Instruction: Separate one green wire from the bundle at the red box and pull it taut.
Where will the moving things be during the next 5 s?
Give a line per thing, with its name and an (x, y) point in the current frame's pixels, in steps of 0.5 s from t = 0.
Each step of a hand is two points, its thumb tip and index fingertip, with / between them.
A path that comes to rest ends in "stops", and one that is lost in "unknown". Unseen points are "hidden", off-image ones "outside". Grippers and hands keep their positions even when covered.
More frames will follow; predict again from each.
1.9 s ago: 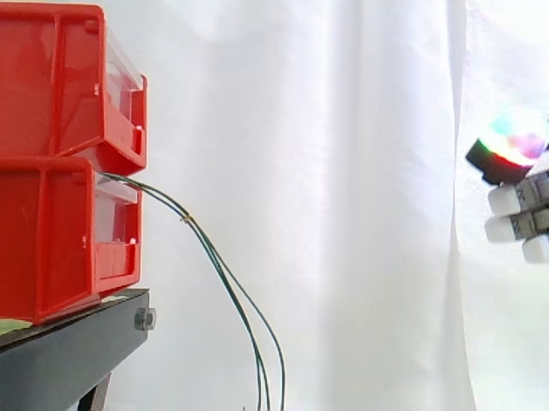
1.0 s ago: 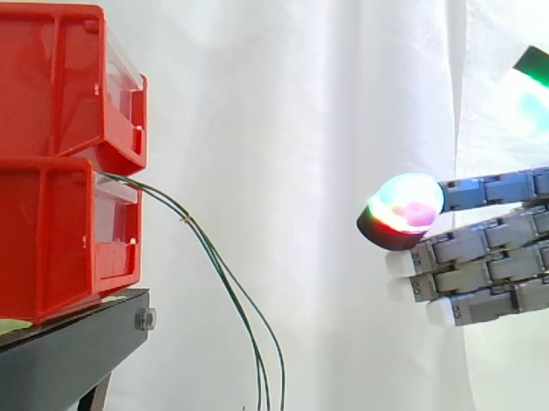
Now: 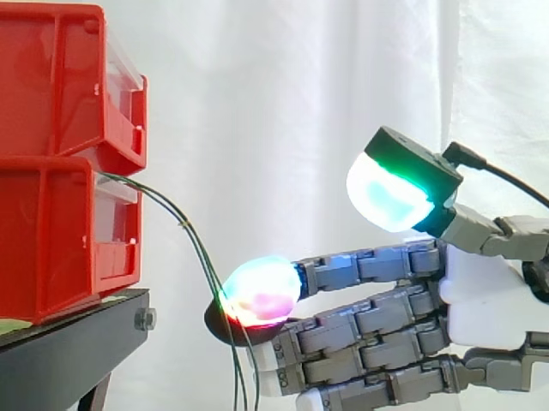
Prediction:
green wire: (217, 280) (225, 281) (232, 281) (236, 281) (236, 281) (235, 282) (235, 282) (235, 282) (236, 281) (241, 277) (246, 272)
green wire with yellow tie: (213, 284) (220, 285) (226, 285) (229, 285) (229, 285) (229, 285) (229, 285) (228, 285) (229, 284) (235, 280) (242, 276)
green wire: (211, 286) (219, 287) (226, 287) (229, 288) (229, 288) (229, 288) (229, 288) (229, 288) (230, 287) (236, 282) (243, 277)
five-fingered robot hand: (375, 210)/(257, 281) (342, 224)/(228, 288) (309, 238)/(199, 296) (283, 226)/(180, 280) (269, 221)/(174, 273) (264, 250)/(169, 300) (262, 246)/(176, 300) (260, 239)/(183, 291) (256, 233)/(188, 282) (250, 231)/(195, 273) (243, 229)/(201, 263)

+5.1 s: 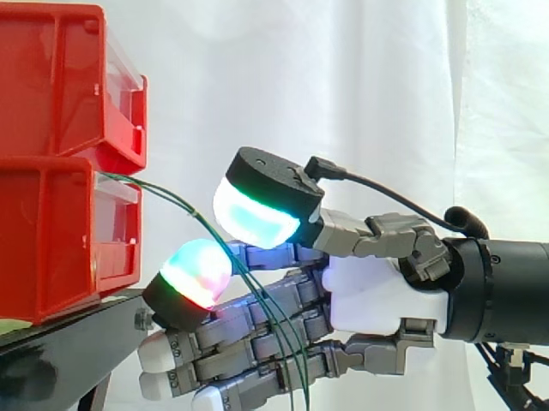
green wire: (247, 271) (269, 264) (298, 254) (306, 253) (318, 247) (302, 255) (310, 260) (310, 251) (322, 226) (354, 201) (352, 205)
green wire with yellow tie: (244, 275) (264, 268) (290, 259) (300, 257) (313, 251) (299, 257) (304, 264) (305, 253) (317, 228) (290, 245) (271, 255)
green wire: (244, 276) (266, 268) (293, 259) (303, 256) (315, 249) (301, 257) (307, 264) (308, 255) (320, 229) (351, 200) (348, 204)
five-fingered robot hand: (242, 229)/(202, 261) (243, 218)/(209, 241) (249, 205)/(219, 219) (259, 210)/(226, 219) (249, 193)/(229, 214) (256, 203)/(230, 220) (256, 212)/(235, 234) (258, 197)/(239, 226) (262, 176)/(242, 197) (293, 160)/(258, 171) (274, 151)/(256, 174)

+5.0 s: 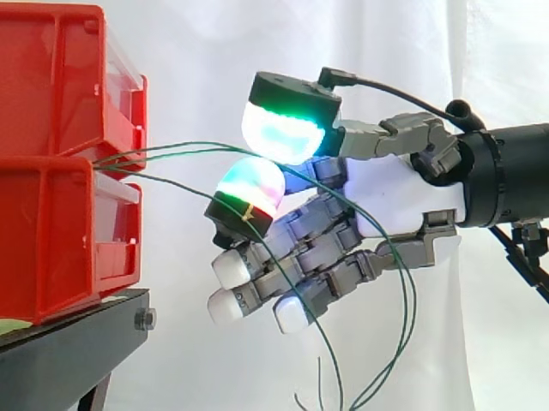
green wire: (352, 205) (347, 207) (349, 207) (348, 214) (348, 216) (352, 203) (354, 194) (353, 204) (354, 204) (349, 192) (341, 179)
green wire with yellow tie: (271, 255) (267, 258) (267, 258) (257, 264) (250, 268) (250, 267) (249, 268) (244, 271) (232, 276) stops
green wire: (348, 204) (344, 207) (345, 206) (345, 213) (344, 215) (345, 199) (344, 189) (338, 200) (258, 255) (236, 270) (233, 273)
five-fingered robot hand: (274, 151)/(256, 174) (273, 149)/(258, 176) (272, 144)/(261, 180) (282, 154)/(266, 187) (289, 160)/(269, 190) (284, 148)/(268, 172) (282, 141)/(267, 160) (291, 152)/(269, 169) (308, 156)/(271, 175) (301, 149)/(273, 169) (289, 140)/(275, 161)

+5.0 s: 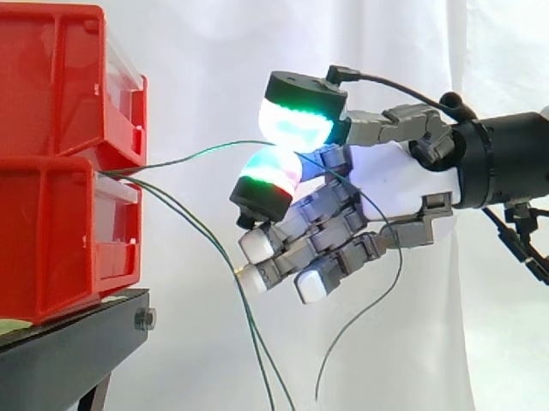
green wire: (341, 179) (332, 176) (342, 199) (330, 253) (305, 262) (308, 259) (340, 259) (321, 246) (318, 239) (323, 235) (356, 217)
green wire: (233, 273) (230, 275) (230, 275) (230, 275) (221, 279) stops
five-fingered robot hand: (289, 140)/(275, 161) (300, 145)/(279, 163) (305, 153)/(280, 170) (306, 204)/(291, 231) (299, 204)/(269, 248) (297, 198)/(266, 244) (293, 187)/(267, 243) (288, 167)/(262, 223) (285, 158)/(260, 214) (283, 153)/(258, 209) (284, 152)/(258, 208)

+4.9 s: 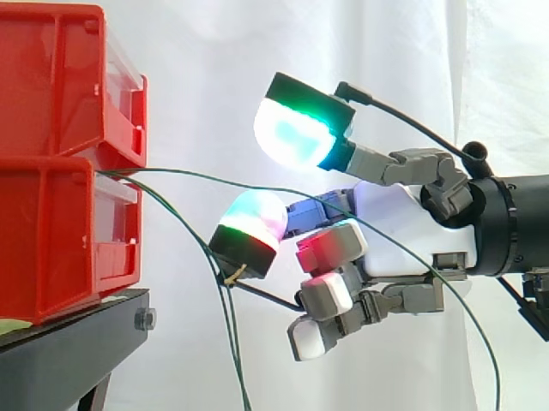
green wire: (355, 218) (359, 205) (364, 173) (364, 166) (364, 160) (365, 155) (334, 173) (328, 188) (341, 189) (348, 186) (354, 183)
five-fingered robot hand: (283, 152)/(258, 209) (284, 145)/(258, 197) (283, 117)/(252, 163) (281, 122)/(253, 161) (279, 127)/(253, 159) (279, 131)/(256, 157) (288, 139)/(264, 158) (304, 140)/(278, 156) (309, 134)/(286, 155) (305, 129)/(287, 159) (300, 124)/(288, 163)

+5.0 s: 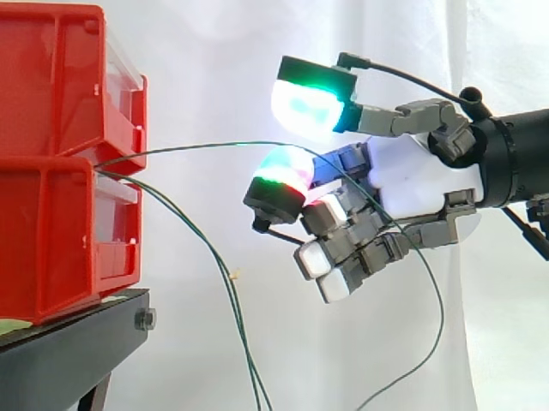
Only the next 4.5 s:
green wire: (354, 183) (351, 188) (347, 192) (346, 195) (346, 197) (349, 206) (347, 222) (326, 273) (310, 306) (307, 310)
five-fingered robot hand: (300, 124)/(288, 163) (303, 133)/(289, 163) (305, 141)/(290, 163) (308, 146)/(290, 164) (312, 147)/(291, 166) (315, 155)/(294, 174) (327, 189)/(306, 208) (353, 272)/(331, 293) (371, 327)/(347, 347) (376, 338)/(351, 357)

